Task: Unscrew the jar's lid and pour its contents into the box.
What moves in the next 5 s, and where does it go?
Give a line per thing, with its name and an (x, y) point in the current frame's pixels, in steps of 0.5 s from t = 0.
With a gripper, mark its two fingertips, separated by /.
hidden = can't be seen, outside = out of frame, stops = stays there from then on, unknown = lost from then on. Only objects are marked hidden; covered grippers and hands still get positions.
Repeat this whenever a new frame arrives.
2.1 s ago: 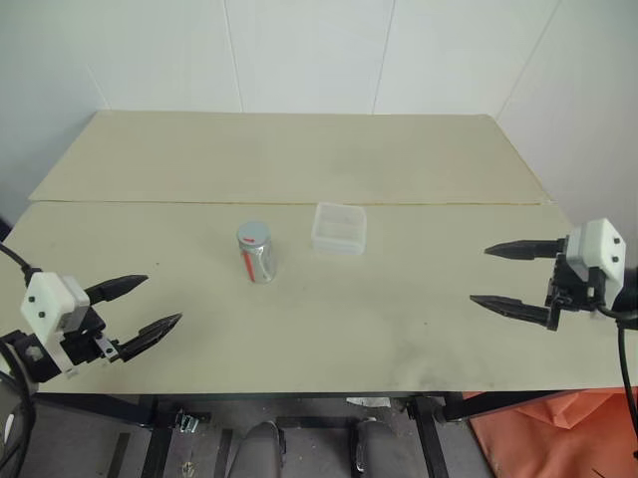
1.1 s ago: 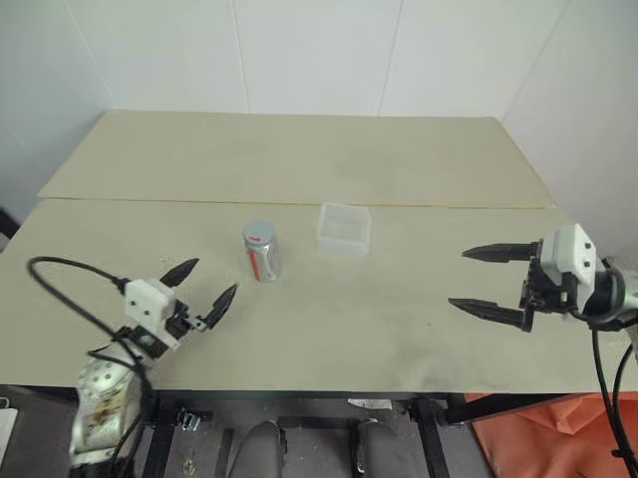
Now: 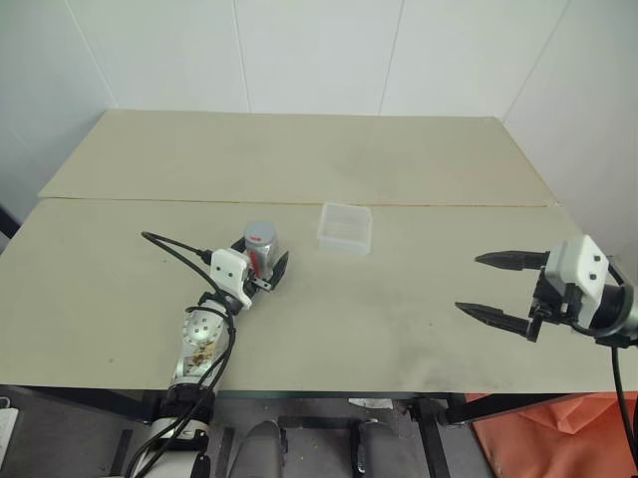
silver jar with red stripe: (262, 255) (268, 251) (290, 244) (313, 252) (314, 252) (318, 259) (333, 270) (346, 277) (346, 276) (343, 266) (339, 257)
grey lid with red mark: (260, 234) (264, 230) (285, 221) (310, 229) (312, 230) (318, 238) (334, 249) (349, 256) (349, 255) (345, 246) (341, 237)
left gripper: (249, 235)/(289, 251) (257, 239)/(285, 246) (277, 231)/(310, 241) (301, 241)/(332, 253) (303, 242)/(333, 255) (307, 249)/(338, 265) (323, 256)/(355, 276) (337, 260)/(370, 285) (338, 258)/(370, 281) (333, 252)/(365, 271) (328, 246)/(361, 260)
right gripper: (475, 259)/(455, 304) (453, 252)/(431, 295) (348, 217)/(317, 253) (320, 205)/(287, 237) (313, 210)/(288, 235) (313, 219)/(295, 247) (325, 226)/(324, 266) (339, 229)/(352, 279) (357, 226)/(361, 277) (352, 217)/(335, 259) (347, 209)/(308, 241)

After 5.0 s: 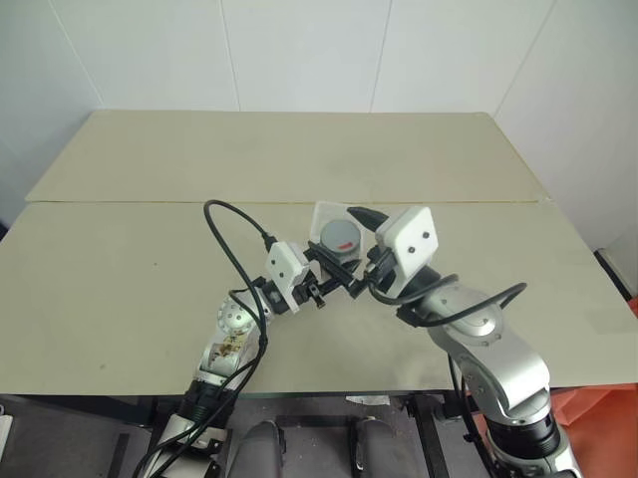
silver jar with red stripe: (339, 257) (339, 260) (351, 277) (351, 277) (354, 280) (355, 279) (355, 277) (355, 275) stops
grey lid with red mark: (341, 237) (340, 240) (353, 255) (352, 256) (357, 260) (357, 259) (358, 257) (357, 255) stops
left gripper: (328, 246)/(361, 260) (329, 248)/(360, 264) (342, 260)/(376, 285) (342, 260)/(376, 285) (345, 263)/(380, 288) (346, 262)/(379, 287) (346, 261)/(378, 284) (346, 259)/(378, 282) stops
right gripper: (347, 209)/(308, 241) (341, 218)/(313, 244) (332, 237)/(339, 278) (331, 239)/(350, 279) (356, 222)/(376, 276) (372, 212)/(377, 271) (338, 214)/(321, 268) (347, 221)/(329, 271) (381, 220)/(363, 270) (394, 220)/(376, 269) (368, 227)/(354, 280)

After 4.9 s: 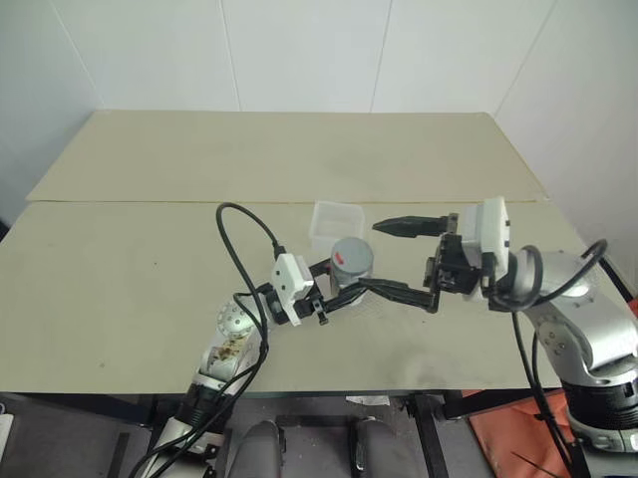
silver jar with red stripe: (350, 274) (352, 275) (352, 275) (350, 274) (335, 263) (310, 236) (295, 207) (312, 176) (325, 170) (312, 177) (296, 202)
grey lid with red mark: (352, 256) (354, 257) (356, 254) (377, 239) (410, 250) (417, 299) (418, 301) (428, 302) stops
left gripper: (341, 258)/(374, 282) (343, 259)/(375, 283) (343, 259)/(375, 283) (341, 259)/(373, 283) (325, 247)/(355, 271) (301, 222)/(328, 245) (284, 196)/(307, 218) (312, 170)/(331, 171) (327, 166)/(345, 161) (309, 173)/(330, 170) (290, 196)/(315, 198)
right gripper: (372, 227)/(358, 280) (353, 228)/(339, 280) (347, 232)/(336, 271) (371, 219)/(356, 250) (410, 234)/(388, 254) (420, 273)/(396, 294) (423, 250)/(393, 278) (419, 254)/(387, 282) (427, 262)/(393, 288) (426, 262)/(392, 289) (421, 261)/(388, 288)

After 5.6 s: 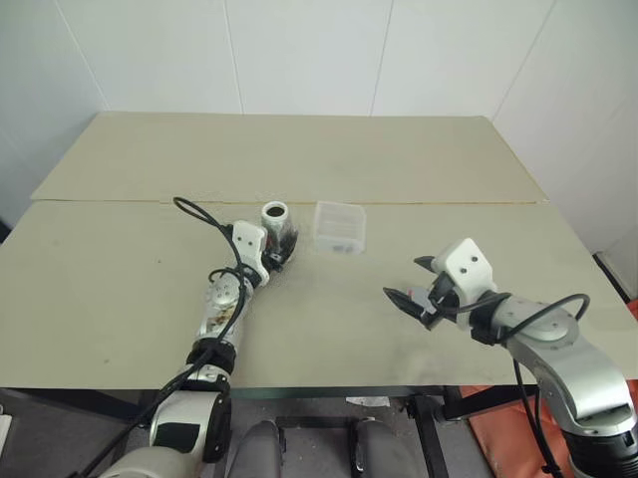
left gripper: (267, 225)/(297, 231) (251, 236)/(288, 253) (206, 264)/(238, 294) (166, 263)/(182, 317) (168, 266)/(185, 319) (169, 269)/(187, 321) (170, 272)/(189, 323) (172, 275)/(185, 323) (172, 278)/(176, 325) (161, 281)/(158, 319) (145, 276)/(139, 297)
right gripper: (414, 260)/(383, 288) (417, 260)/(387, 289) (427, 259)/(402, 294) (476, 262)/(462, 313) (476, 264)/(462, 315) (476, 267)/(462, 317) (478, 270)/(463, 320) (483, 277)/(467, 328) (487, 282)/(470, 333) (479, 274)/(462, 328) (452, 255)/(438, 312)

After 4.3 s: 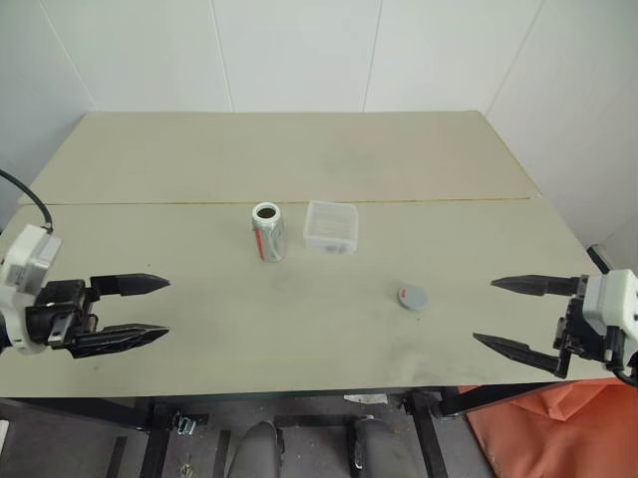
left gripper: (170, 284)/(169, 330) (146, 276)/(140, 302) (154, 280)/(152, 299) (165, 268)/(164, 285) (166, 256)/(168, 271) (165, 254)/(169, 269) (163, 255)/(166, 272) (161, 257)/(163, 275) (161, 257)/(163, 275) (165, 257)/(167, 275) (169, 258)/(171, 275)
right gripper: (490, 283)/(473, 335) (461, 261)/(447, 318) (443, 247)/(426, 304) (436, 239)/(419, 295) (432, 238)/(414, 293) (430, 242)/(413, 296) (431, 240)/(412, 294) (432, 237)/(412, 290) stops

